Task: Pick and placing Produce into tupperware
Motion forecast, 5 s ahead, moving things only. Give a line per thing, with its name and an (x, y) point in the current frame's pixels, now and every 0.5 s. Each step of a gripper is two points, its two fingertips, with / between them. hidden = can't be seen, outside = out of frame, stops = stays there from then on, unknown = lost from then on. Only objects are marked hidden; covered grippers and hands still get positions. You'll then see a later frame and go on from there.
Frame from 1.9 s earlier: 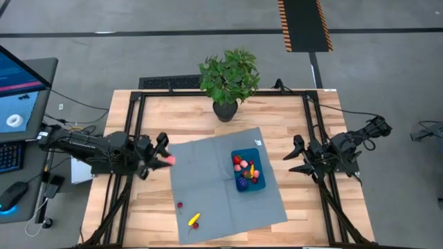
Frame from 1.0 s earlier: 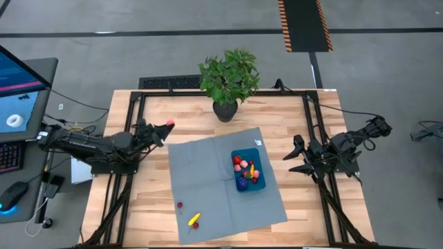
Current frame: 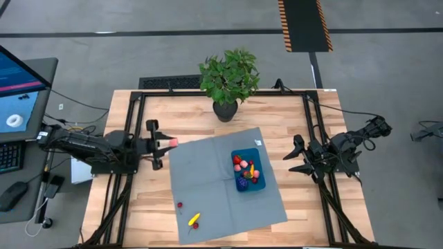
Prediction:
pink toy peach: (173, 143) (161, 152) (176, 147) (215, 160) (228, 161) (239, 164) (239, 171) stops
robot's left gripper: (177, 139)/(177, 145) (164, 149)/(166, 154) (180, 144)/(179, 150) (218, 158)/(217, 163) (231, 150)/(231, 154) (238, 162)/(238, 166) (241, 162)/(239, 173) (227, 164)/(223, 177) (193, 167)/(192, 181) (180, 183)/(180, 196) (175, 195)/(174, 208)

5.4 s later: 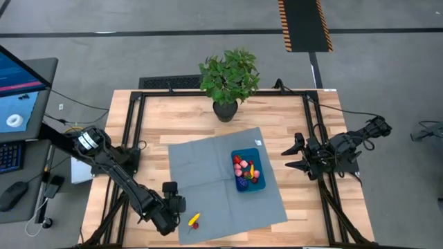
red toy cherry: hidden hidden hidden hidden (180, 205) hidden hidden hidden hidden hidden (192, 186)
robot's left gripper: (180, 200)/(180, 214) (181, 206)/(184, 218) (180, 210)/(188, 216) (173, 206)/(184, 209) (175, 213)/(186, 214) (173, 211)/(182, 212) (178, 209)/(181, 210) (180, 211)/(182, 212) (182, 211)/(182, 211) (181, 210)/(181, 210) (191, 194)/(191, 194)

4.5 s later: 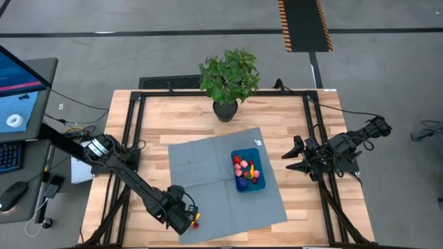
red toy cherry: hidden (192, 185) (188, 166) (182, 165) (179, 153) (168, 144) (162, 138) (174, 142) (186, 146) (194, 147) (206, 150)
robot's left gripper: (181, 210)/(181, 210) (191, 192)/(191, 192) (188, 172)/(188, 172) (180, 171)/(180, 171) (177, 154)/(177, 154) (167, 137)/(167, 137) (165, 141)/(165, 141) (181, 151)/(181, 151) (186, 148)/(186, 148) (195, 150)/(195, 150) (206, 153)/(206, 153)
robot's right gripper: (286, 167)/(282, 158) (286, 167)/(282, 158) (286, 167)/(282, 158) (286, 166)/(282, 157) (286, 166)/(282, 156) (286, 166)/(282, 156) (286, 166)/(282, 155) (284, 160)/(282, 149) (281, 151)/(279, 139) (276, 134)/(278, 124) (275, 134)/(277, 125)

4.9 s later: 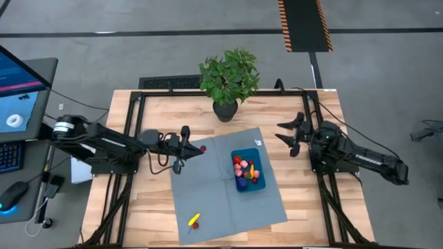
red toy cherry: (203, 149) (219, 155) (236, 161) (249, 166) (255, 168) stops
robot's left gripper: (203, 152)/(203, 152) (225, 159)/(225, 159) (240, 163)/(240, 163) (239, 164)/(239, 167) (235, 173)/(234, 179) (213, 193)/(213, 199) (196, 208)/(198, 212) (194, 213)/(197, 216) (191, 211)/(194, 215) (194, 214)/(196, 219) (193, 215)/(195, 218)

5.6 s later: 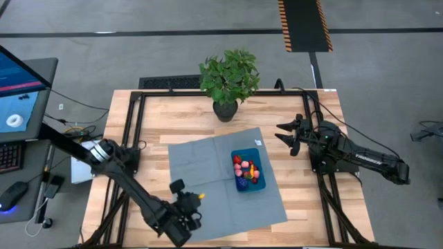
yellow toy banana: (198, 199) (189, 181) (175, 161) (162, 142) (168, 148) (178, 161) (184, 155) (187, 138) (196, 145) (208, 152) (223, 159)
robot's left gripper: (199, 196)/(200, 198) (191, 179)/(192, 181) (172, 158)/(173, 159) (161, 138)/(161, 139) (163, 144)/(164, 145) (179, 179)/(178, 181) (186, 162)/(186, 163) (183, 130)/(183, 130) (196, 140)/(196, 141) (209, 147)/(209, 148) (241, 158)/(241, 159)

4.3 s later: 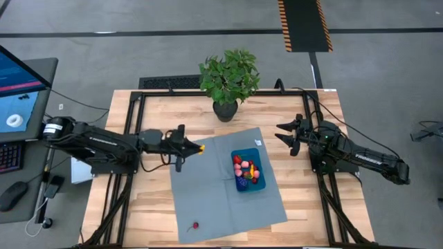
yellow toy banana: (201, 149) (217, 156) (232, 163) (244, 168) stops
robot's left gripper: (202, 147)/(202, 148) (227, 152)/(227, 154) (243, 161)/(243, 163) (246, 156)/(246, 165) (217, 170)/(216, 180) (195, 197)/(194, 207) (189, 213)/(189, 223) (191, 224)/(192, 234) (189, 221)/(192, 230) (189, 220)/(191, 229) (189, 223)/(191, 233)

